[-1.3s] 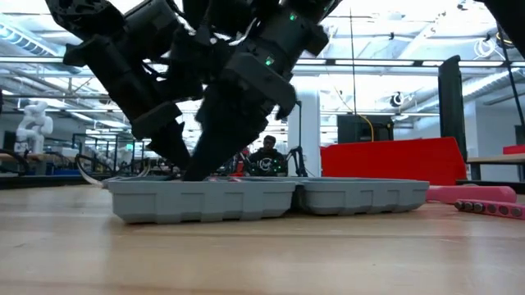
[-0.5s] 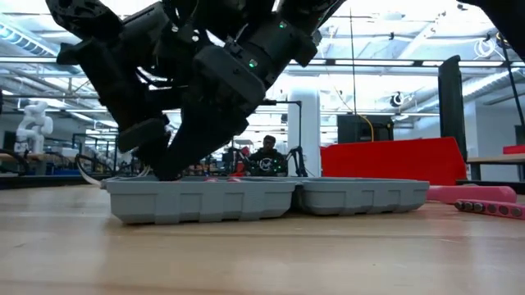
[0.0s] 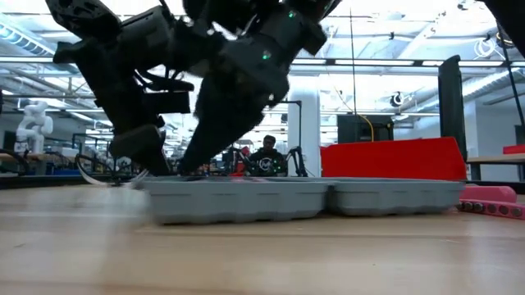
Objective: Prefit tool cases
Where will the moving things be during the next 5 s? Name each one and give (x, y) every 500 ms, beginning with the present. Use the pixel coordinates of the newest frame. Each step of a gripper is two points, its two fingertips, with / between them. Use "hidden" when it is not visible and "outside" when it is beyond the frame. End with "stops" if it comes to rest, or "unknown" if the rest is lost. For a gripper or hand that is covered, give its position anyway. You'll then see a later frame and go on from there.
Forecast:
gray plastic tool case: (302, 199) (309, 199) (317, 199) (324, 199) (324, 199) (324, 199) (323, 199) (320, 199) (317, 199) (307, 199) (305, 198)
pink and black pliers: (197, 179) (204, 178) (211, 178) (218, 178) (218, 178) (218, 178) (218, 178) hidden hidden hidden (225, 168)
robot's left gripper: (169, 179)/(169, 180) (202, 121)/(202, 121) (209, 94)/(209, 94) (215, 141)/(215, 141) (212, 170)/(212, 170) (213, 168)/(213, 168) (214, 199)/(214, 199) (218, 197)/(218, 197) (216, 198)/(216, 198) (207, 204)/(207, 204) (209, 194)/(209, 194)
robot's right gripper: (181, 165)/(181, 165) (255, 98)/(255, 98) (261, 71)/(261, 71) (274, 115)/(274, 115) (235, 103)/(235, 103) (203, 98)/(203, 98) (218, 147)/(218, 147) (211, 164)/(211, 164) (216, 195)/(216, 195) (209, 228)/(209, 228) (207, 180)/(207, 180)

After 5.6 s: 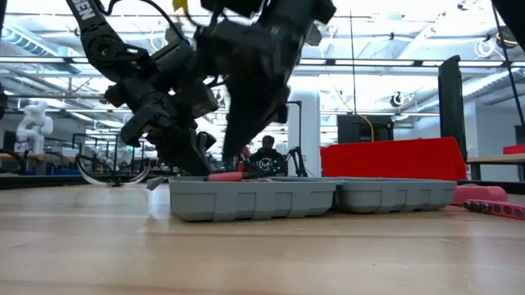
gray plastic tool case: (310, 197) (300, 199) (301, 201) (268, 203) (245, 204) (242, 204) (249, 202) (257, 200) (268, 198) (289, 198) (294, 197)
pink and black pliers: (238, 175) (215, 178) (215, 178) (161, 176) (146, 178) (146, 179) hidden hidden hidden (208, 179) (208, 179)
robot's left gripper: (210, 180)/(210, 180) (207, 183)/(207, 183) (208, 184)/(208, 184) (210, 183)/(210, 183) (211, 182)/(211, 182) (215, 171)/(215, 171) (204, 153)/(204, 153) (195, 157)/(194, 157) (213, 89)/(213, 89) (202, 64)/(202, 64) (234, 83)/(234, 83)
robot's right gripper: (228, 154)/(228, 154) (234, 178)/(234, 178) (245, 166)/(245, 166) (195, 170)/(195, 170) (149, 136)/(149, 136) (132, 164)/(132, 164) (164, 166)/(164, 166) (171, 168)/(176, 172) (200, 179)/(210, 186) (260, 127)/(261, 128) (371, 131)/(374, 134)

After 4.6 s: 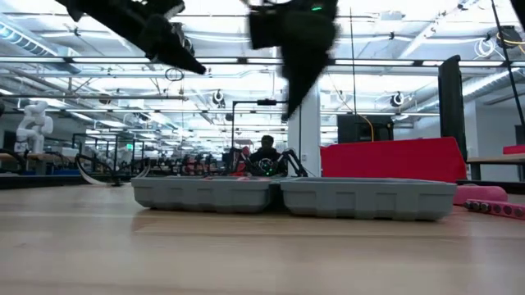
gray plastic tool case: (294, 197) (294, 197) (294, 197) (294, 197) (281, 197) (254, 198) (253, 198) (257, 198) (274, 195) (278, 194) (281, 193)
pink and black pliers: (208, 179) (208, 179) (208, 179) (208, 179) (197, 179) (171, 179) (165, 179) (169, 178) (188, 178) (193, 177) (198, 177)
robot's left gripper: (204, 72)/(204, 72) (247, 90)/(247, 90) (280, 148)/(280, 148) (273, 171)/(273, 171) (268, 175)/(268, 175) (251, 190)/(251, 190) (279, 122)/(279, 122) (298, 163)/(298, 163) (299, 179)/(299, 179) (300, 127)/(300, 127) (271, 108)/(271, 108)
robot's right gripper: (290, 118)/(289, 119) (371, 137)/(374, 142) (359, 136)/(363, 139) (386, 126)/(390, 135) (414, 199)/(420, 206) (381, 180)/(387, 179) (352, 108)/(357, 110) (353, 68)/(358, 73) (352, 67)/(358, 72) (353, 77)/(359, 80) (397, 125)/(404, 126)

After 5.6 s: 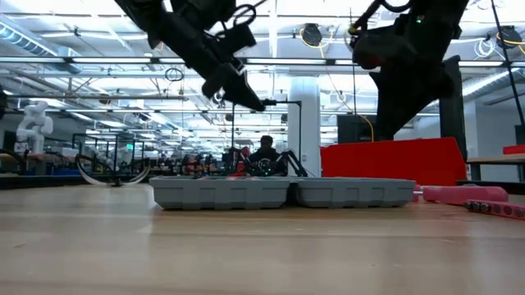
pink-handled screwdriver: (458, 195) (458, 195) (458, 195) (458, 195) (458, 195) (458, 195) (460, 195) (426, 175) (383, 150) (368, 143) (370, 147)
robot's left gripper: (262, 108)/(262, 109) (241, 84)/(241, 84) (224, 108)/(224, 108) (217, 119)/(217, 119) (221, 115)/(221, 115) (221, 116)/(221, 116) (220, 116)/(220, 116) (219, 117)/(219, 117) (199, 140)/(199, 140) (197, 141)/(196, 142) (194, 143)/(194, 143)
robot's right gripper: (379, 136)/(384, 137) (364, 138)/(376, 142) (356, 142)/(368, 145) (389, 151)/(401, 151) (441, 145)/(457, 149) (453, 178)/(469, 176) (460, 220)/(468, 215) (409, 140)/(418, 143) (344, 138)/(354, 144) (348, 138)/(359, 141) (361, 153)/(372, 154)

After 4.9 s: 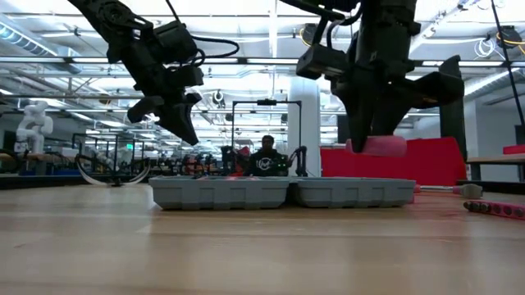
pink-handled screwdriver: (372, 146) (365, 149) (367, 154) (372, 159) hidden hidden hidden hidden hidden hidden hidden
robot's right gripper: (360, 152)/(371, 154) (353, 154)/(363, 156) (357, 166)/(368, 167) (361, 166)/(372, 168) (355, 166)/(373, 168) (348, 166)/(358, 167) (365, 160)/(366, 160) (350, 169)/(350, 169) (362, 190)/(362, 190) (360, 199)/(360, 199) (344, 148)/(344, 148)

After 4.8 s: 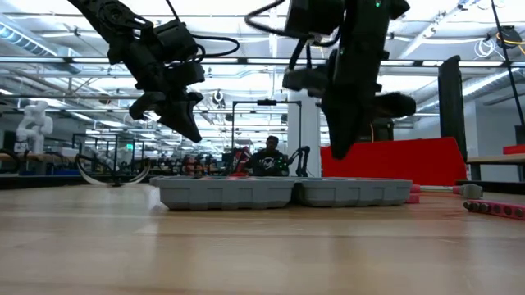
pink-handled hammer: (420, 189) (420, 189) (420, 189) (419, 189) (403, 162) (380, 180) (375, 187) (381, 187) stops
robot's right gripper: (337, 159)/(338, 159) (398, 145)/(399, 144) (386, 179)/(399, 174) (394, 208)/(398, 207) (392, 155)/(392, 153) (365, 110)/(365, 110) (328, 167)/(332, 166) (379, 182)/(379, 182) (361, 146)/(361, 146) (368, 181)/(368, 181) (387, 175)/(390, 174)

